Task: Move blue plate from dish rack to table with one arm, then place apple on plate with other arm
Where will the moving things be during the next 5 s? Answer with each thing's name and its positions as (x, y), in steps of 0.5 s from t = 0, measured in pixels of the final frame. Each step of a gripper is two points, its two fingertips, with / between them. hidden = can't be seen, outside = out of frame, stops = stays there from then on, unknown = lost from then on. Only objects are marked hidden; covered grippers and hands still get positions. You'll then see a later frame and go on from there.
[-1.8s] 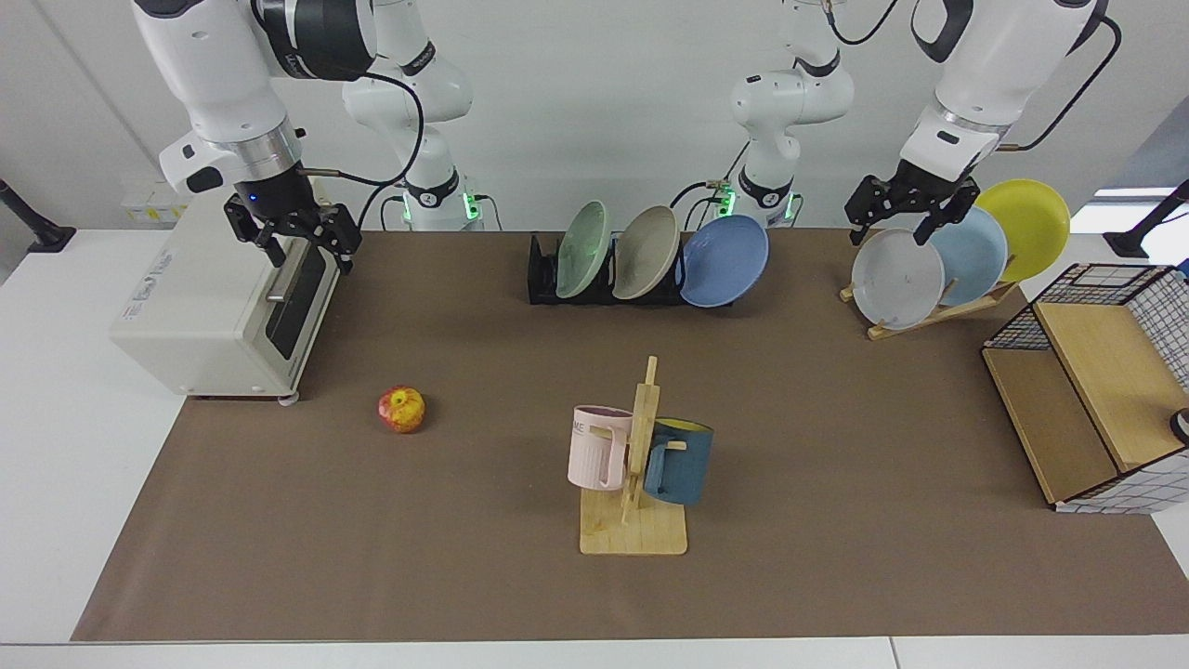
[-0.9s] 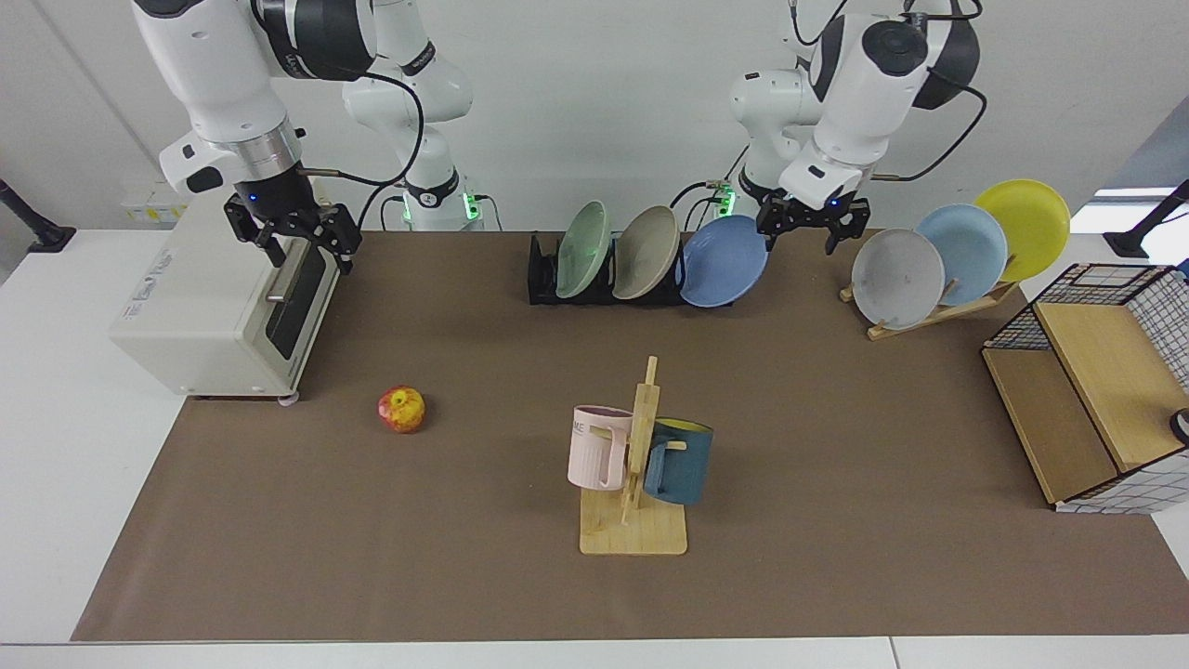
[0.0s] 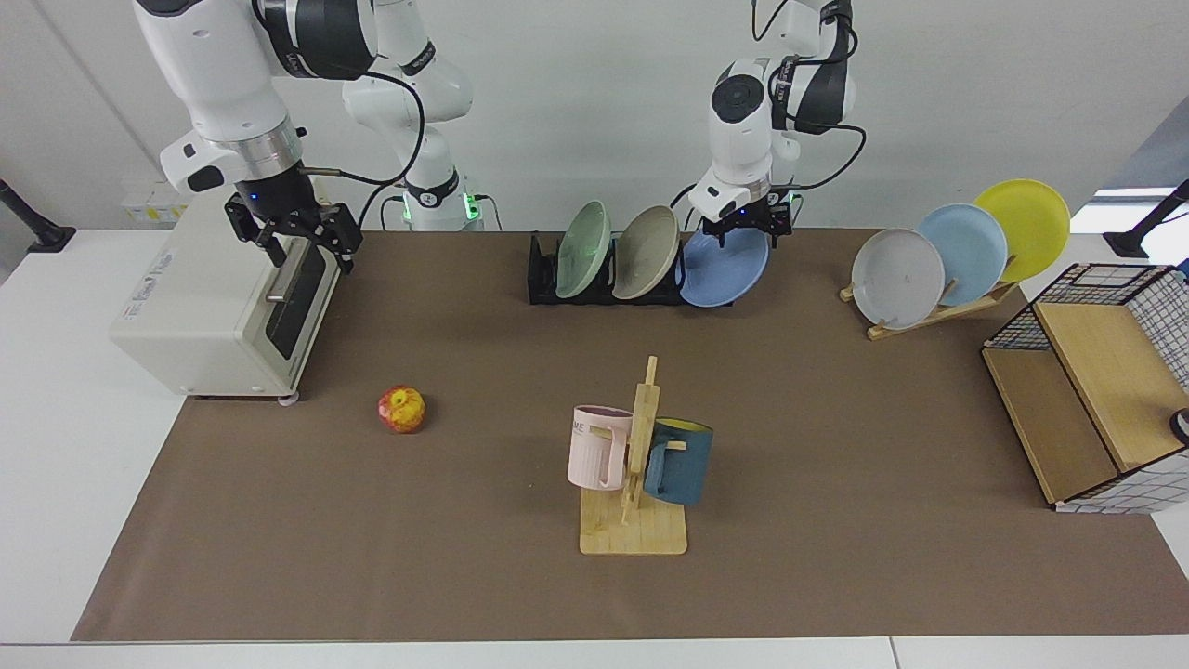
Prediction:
blue plate: (723, 260) (723, 260) (721, 260) (719, 258) (726, 253) (739, 274) (754, 301) (666, 360) (630, 359) (636, 362) (638, 364)
red-yellow apple: (401, 409) (401, 409) (401, 409) (401, 409) (401, 409) (402, 409) (403, 409) (399, 402) (390, 370) (397, 369) (417, 367)
robot's left gripper: (724, 246)/(772, 246) (734, 248)/(768, 248) (743, 250)/(767, 250) (757, 251)/(760, 251) (766, 243)/(769, 243) (818, 245)/(822, 245) (808, 288)/(811, 288) (713, 354)/(716, 354) (678, 357)/(681, 357) (672, 356)/(691, 357) (705, 350)/(757, 347)
robot's right gripper: (285, 265)/(348, 272) (299, 303)/(361, 310) (349, 392)/(408, 396) (367, 415)/(421, 419) (376, 415)/(428, 417) (380, 414)/(430, 415) (391, 416)/(430, 416) (386, 410)/(427, 410) (376, 376)/(420, 376) (382, 376)/(426, 375) (396, 375)/(440, 373)

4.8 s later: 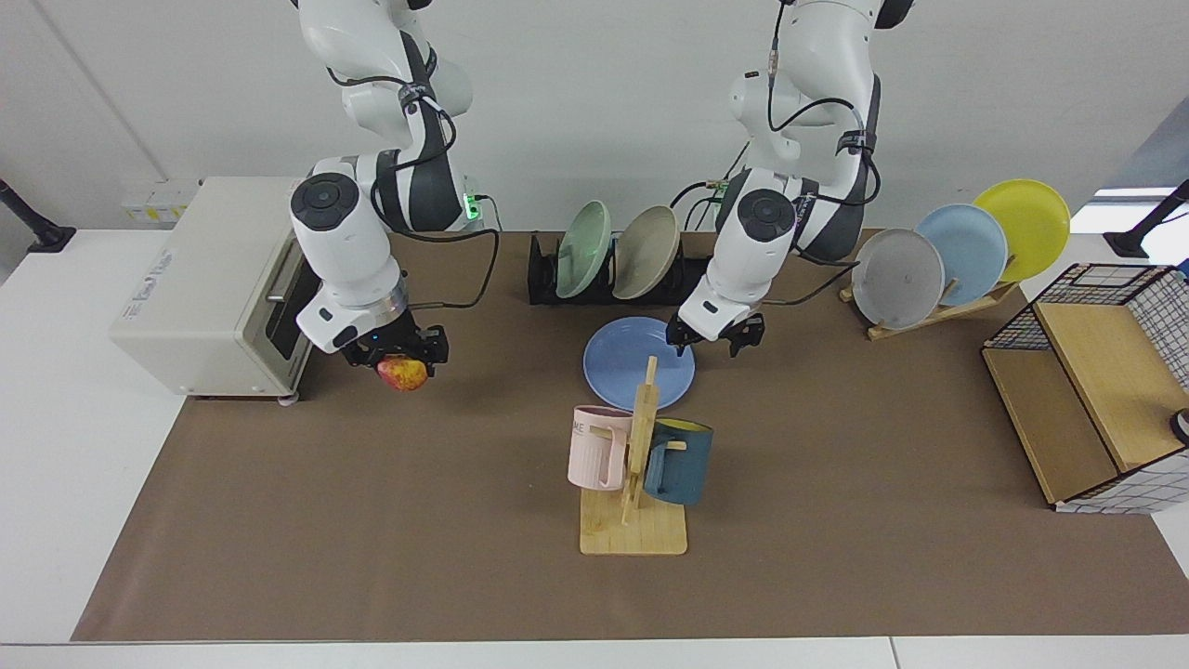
red-yellow apple: (403, 368) (444, 363) (542, 334) (608, 336) (627, 340) stops
robot's left gripper: (679, 354)/(727, 355) (779, 325)/(833, 315) (866, 283)/(921, 277) (886, 261)/(943, 255) (884, 261)/(941, 256) (878, 261)/(935, 256) stops
robot's right gripper: (388, 376)/(432, 374) (427, 368)/(470, 368) (523, 340)/(563, 344) (596, 340)/(633, 345) (615, 346)/(650, 351) (613, 342)/(659, 350) (573, 349)/(623, 355) (444, 388)/(500, 384) (340, 357)/(403, 350) (319, 299)/(383, 292) (305, 297)/(370, 295)

